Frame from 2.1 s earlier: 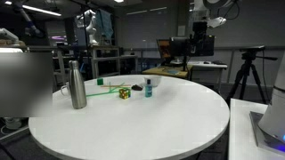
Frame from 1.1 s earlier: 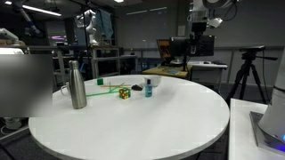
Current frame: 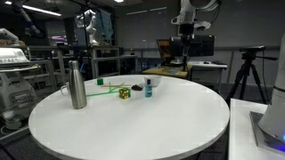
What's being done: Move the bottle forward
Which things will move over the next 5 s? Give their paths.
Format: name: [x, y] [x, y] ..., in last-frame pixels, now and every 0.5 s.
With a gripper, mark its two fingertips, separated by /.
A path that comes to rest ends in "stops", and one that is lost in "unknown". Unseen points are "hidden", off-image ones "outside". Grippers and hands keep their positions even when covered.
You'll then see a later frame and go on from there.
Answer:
gripper: [181, 54]/[184, 56] [179, 60]/[187, 60] [177, 62]/[188, 61] [176, 61]/[188, 59] [177, 61]/[189, 60] [176, 61]/[189, 60] [169, 64]/[182, 62] [159, 69]/[170, 69] [153, 72]/[162, 73] [149, 74]/[157, 75] [149, 76]/[156, 77]

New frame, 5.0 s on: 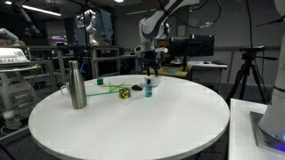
gripper: [149, 76]/[156, 77] [148, 80]/[154, 81] [145, 81]/[152, 82] [146, 83]/[152, 84] [146, 84]/[153, 85] [148, 85]/[154, 85] [148, 86]/[155, 87] stops

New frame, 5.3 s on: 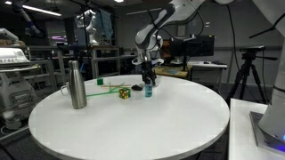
small blue bottle with dark cap: [149, 89] [150, 89] [151, 90] [150, 84] [155, 80] [164, 79] [169, 80] [175, 82] [181, 85] [188, 88] [192, 89]
gripper: [147, 87]/[154, 87] [149, 89]/[153, 88] [150, 89]/[152, 89] [148, 85]/[151, 85] [154, 78]/[156, 78] [164, 78]/[168, 78] [168, 78]/[171, 79] [173, 81]/[177, 82] [180, 84]/[184, 85] [186, 86]/[191, 87] [190, 88]/[195, 88]

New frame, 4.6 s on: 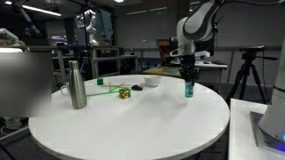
small blue bottle with dark cap: [189, 88] [192, 89] [194, 90] [196, 93] [197, 95] [197, 95] [197, 95] [197, 96] [195, 96] stops
gripper: [187, 87]/[192, 87] [191, 88]/[195, 88] [192, 89]/[197, 90] [194, 92]/[199, 92] [195, 93]/[200, 94] [195, 93]/[200, 94] [195, 93]/[200, 94] [195, 94]/[200, 94] [193, 94]/[197, 94] stops

